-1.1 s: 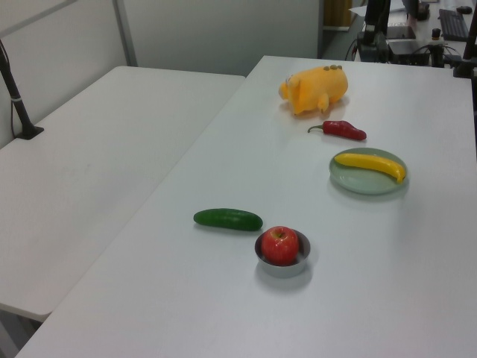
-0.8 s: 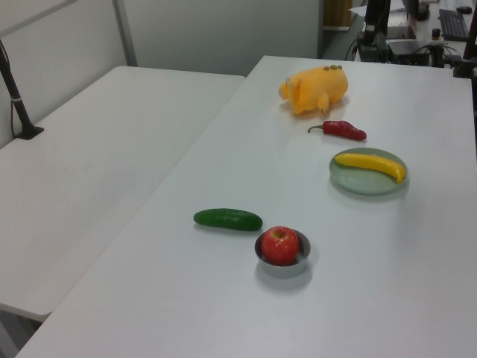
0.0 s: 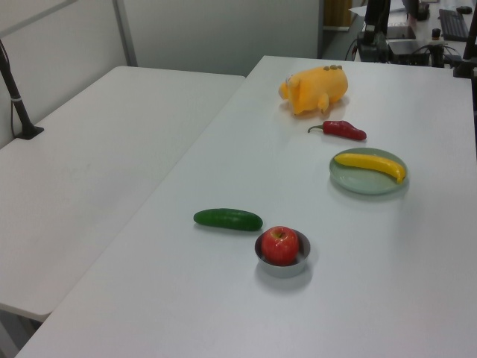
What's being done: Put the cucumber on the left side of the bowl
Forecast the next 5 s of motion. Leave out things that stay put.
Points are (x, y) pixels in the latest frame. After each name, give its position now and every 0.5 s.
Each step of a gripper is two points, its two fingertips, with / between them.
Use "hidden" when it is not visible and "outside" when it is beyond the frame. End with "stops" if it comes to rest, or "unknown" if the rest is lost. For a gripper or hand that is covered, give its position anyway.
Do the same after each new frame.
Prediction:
green cucumber: (228, 219) (228, 219) (228, 219) (228, 219) (228, 219) (228, 219) (228, 219) (229, 215) (226, 204) (230, 188) (256, 209)
gripper: (372, 34)/(367, 43) (370, 42)/(364, 52) (348, 64)/(344, 75) (297, 97)/(288, 109) (259, 148)/(246, 164) (241, 186)/(228, 204) (238, 196)/(227, 215) (237, 206)/(230, 222) (232, 201)/(226, 212) (238, 179)/(231, 190) (264, 204)/(257, 217)

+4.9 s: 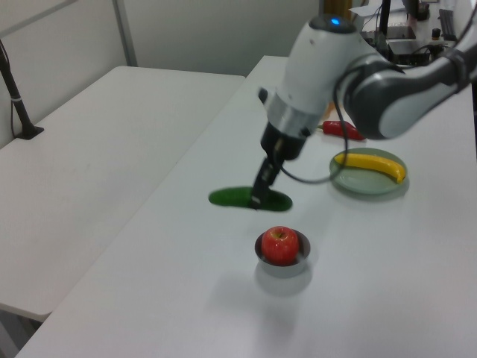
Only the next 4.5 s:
green cucumber: (250, 198) (278, 250) (282, 271) (286, 284) (288, 291) stops
gripper: (258, 194)/(251, 206) (286, 243)/(280, 259) (289, 263)/(284, 281) (294, 276)/(289, 295) (295, 276)/(289, 298) (294, 255)/(282, 289) (323, 177)/(302, 201) (366, 90)/(341, 104) (380, 49)/(361, 57) (359, 45)/(351, 54)

